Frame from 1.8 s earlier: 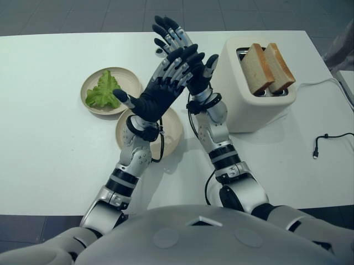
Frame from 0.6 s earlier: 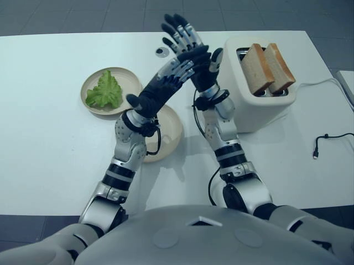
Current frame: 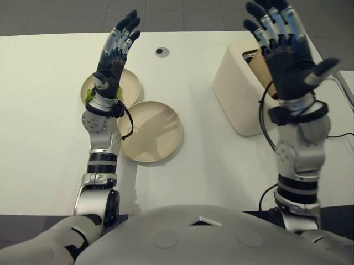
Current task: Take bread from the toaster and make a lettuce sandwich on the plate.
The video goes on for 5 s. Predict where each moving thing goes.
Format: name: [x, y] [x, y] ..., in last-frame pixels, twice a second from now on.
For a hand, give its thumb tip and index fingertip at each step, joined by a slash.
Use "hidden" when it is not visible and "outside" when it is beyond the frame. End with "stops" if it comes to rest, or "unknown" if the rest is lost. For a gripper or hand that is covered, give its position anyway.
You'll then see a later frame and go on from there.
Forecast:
bread slice: [288, 70] [288, 70] [283, 70] [283, 70] [292, 61] [317, 31] [222, 88] [163, 127] [167, 134] [167, 122] [165, 120]
green lettuce leaf: [104, 92] [104, 92] [104, 92] [104, 92] [104, 92] [104, 92] [104, 92] [104, 92] [105, 88] [114, 85] [143, 95]
beige plate: [149, 131] [149, 131] [149, 131] [149, 131] [149, 131] [149, 131] [149, 131] [150, 134] [166, 133] [168, 122] [166, 120]
left robot hand: [95, 75]/[136, 12] [142, 99]/[161, 48] [145, 102]/[163, 52] [148, 104]/[164, 56] [147, 103]/[162, 55] [139, 97]/[149, 48] [119, 95]/[112, 62] [112, 98]/[98, 72] [116, 102]/[111, 83] [118, 99]/[120, 87] [138, 105]/[142, 95]
right robot hand: [337, 61]/[268, 0] [310, 66]/[321, 34] [301, 72]/[306, 45] [293, 79]/[298, 57] [302, 70]/[310, 52] [345, 22]/[350, 14] [241, 76]/[241, 66] [175, 113]/[173, 102] [171, 126]/[168, 109] [186, 117]/[178, 91] [190, 112]/[178, 86]

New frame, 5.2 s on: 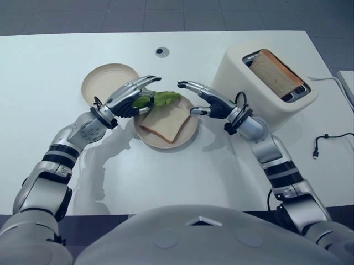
bread slice: [275, 75] [275, 75] [275, 75] [275, 75] [277, 73] [285, 52] [247, 54] [174, 106] [167, 115] [169, 113] [171, 110]
green lettuce leaf: [155, 100] [171, 113] [172, 116] [171, 116] [170, 115] [170, 115] [170, 115] [170, 115] [171, 114] [174, 112] [177, 110]
left robot hand: [148, 109]/[153, 99] [163, 129]/[168, 118] [165, 142]/[181, 111] [161, 138]/[178, 105] [157, 134]/[175, 99] [152, 125]/[168, 90] [136, 106]/[147, 62] [120, 92]/[130, 40] [127, 101]/[139, 53] [137, 116]/[152, 77] [148, 132]/[164, 101]
right robot hand: [191, 112]/[178, 85] [191, 114]/[178, 88] [194, 112]/[175, 76] [254, 94]/[250, 59] [289, 77]/[296, 50] [305, 46]/[313, 33] [278, 46]/[281, 37] [189, 100]/[193, 89] [180, 106]/[184, 91] [193, 96]/[194, 71] [205, 86]/[205, 51]

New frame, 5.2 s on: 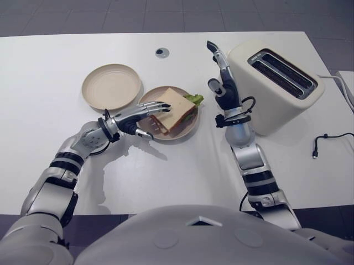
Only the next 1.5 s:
bread slice: [168, 113] [168, 112] [171, 108] [176, 102]
bread slice: [171, 109] [170, 108] [174, 104] [179, 98]
green lettuce leaf: [179, 109] [179, 108] [182, 105] [188, 100]
beige plate: [168, 113] [168, 112] [171, 108] [175, 102]
left robot hand: [152, 138]/[169, 110] [148, 143]/[154, 135] [147, 158]/[156, 155] [158, 141]/[165, 137]
right robot hand: [210, 82]/[209, 43] [186, 134]/[178, 127] [196, 156]/[189, 151] [191, 141]/[186, 135]

